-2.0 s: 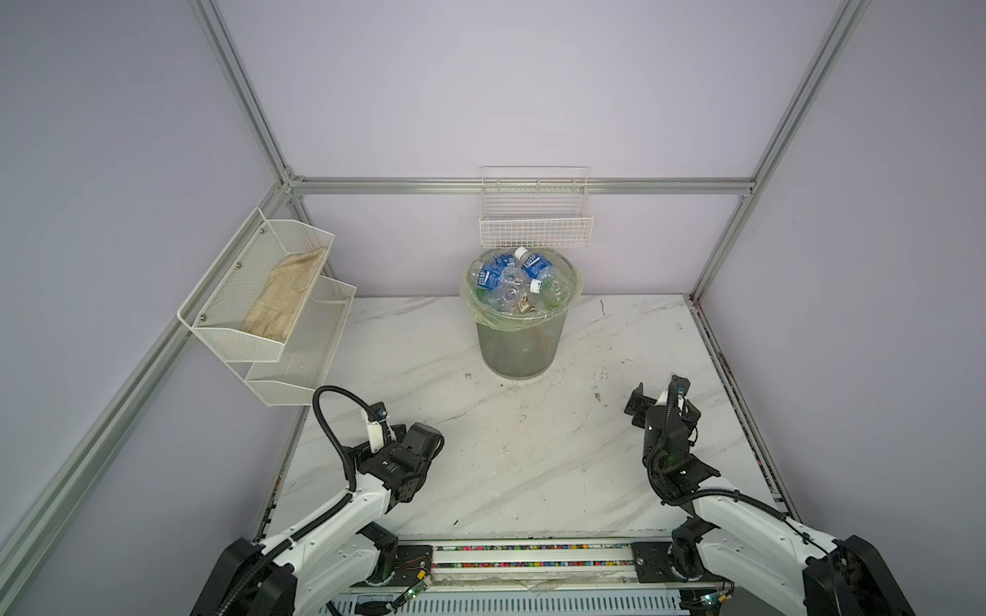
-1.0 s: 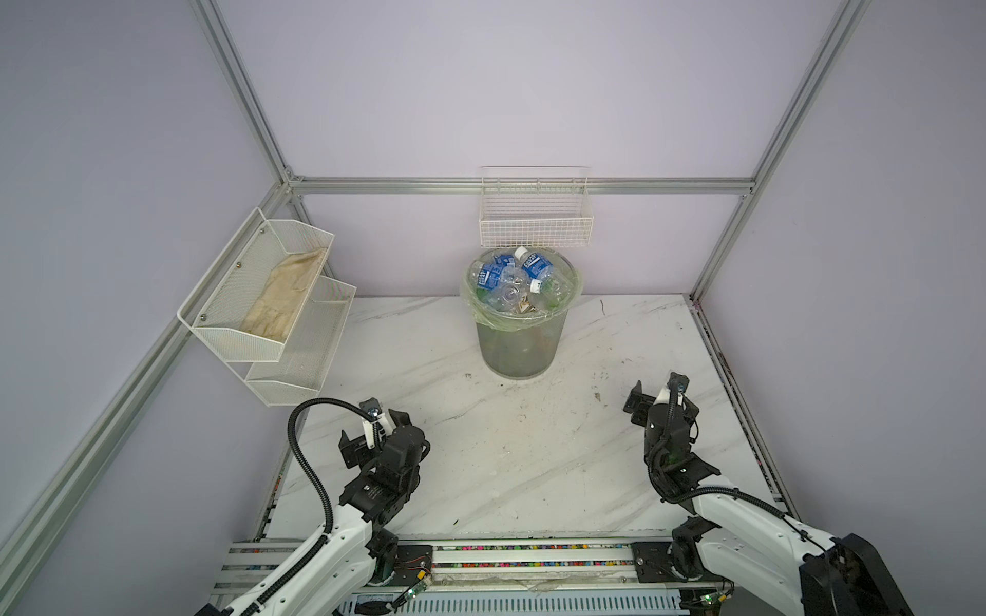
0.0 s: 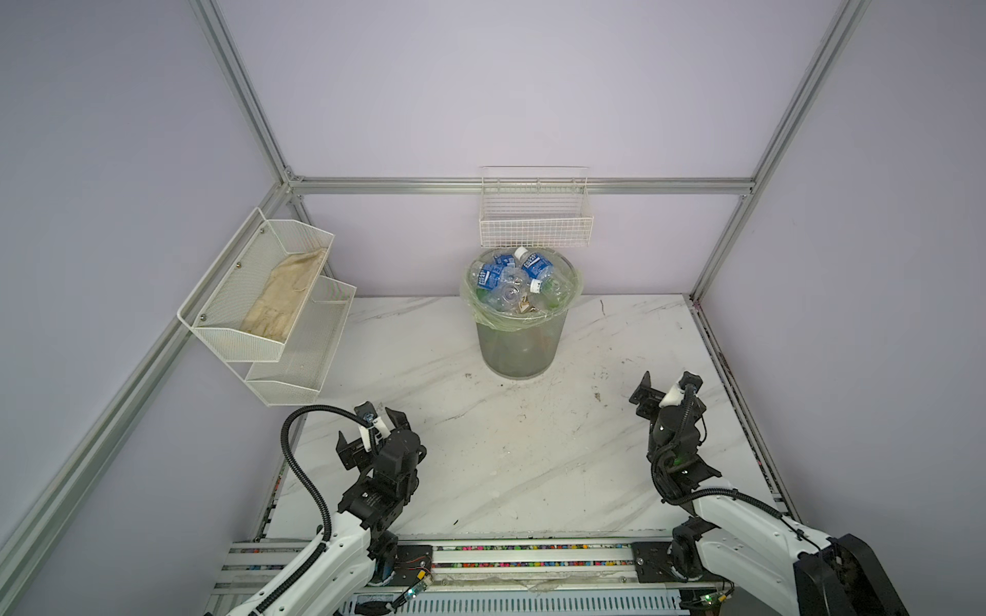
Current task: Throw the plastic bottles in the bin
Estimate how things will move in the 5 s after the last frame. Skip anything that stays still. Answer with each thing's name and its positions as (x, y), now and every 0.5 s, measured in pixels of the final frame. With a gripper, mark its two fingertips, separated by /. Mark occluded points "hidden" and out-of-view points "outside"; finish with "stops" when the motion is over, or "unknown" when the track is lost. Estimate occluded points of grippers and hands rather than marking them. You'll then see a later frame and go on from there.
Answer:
robot's left gripper: (342, 431)/(385, 410) (346, 426)/(388, 407) (348, 424)/(390, 406) (349, 423)/(391, 405) (348, 421)/(390, 402) (347, 420)/(389, 401) (350, 420)/(391, 403) (352, 415)/(393, 399) stops

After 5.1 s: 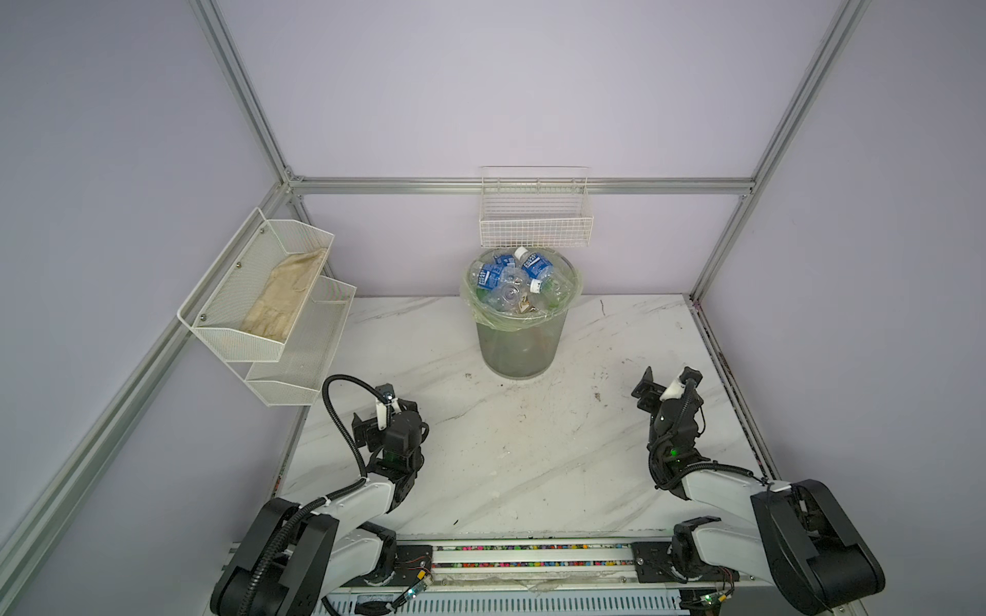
robot's left gripper: (356, 413)/(397, 401) (357, 413)/(398, 400) (358, 411)/(398, 398) (359, 409)/(399, 397) (357, 407)/(398, 394) (357, 405)/(397, 393) (357, 399)/(397, 385) (355, 394)/(395, 378) (350, 394)/(390, 375) (343, 404)/(382, 384) (375, 393)/(415, 389)
robot's right gripper: (649, 369)/(685, 382) (649, 367)/(685, 381) (648, 365)/(683, 378) (648, 364)/(683, 378) (649, 362)/(684, 376) (647, 361)/(682, 374) (650, 357)/(684, 370) (652, 357)/(686, 370) (640, 372)/(677, 382) (636, 373)/(674, 381) (633, 350)/(670, 358)

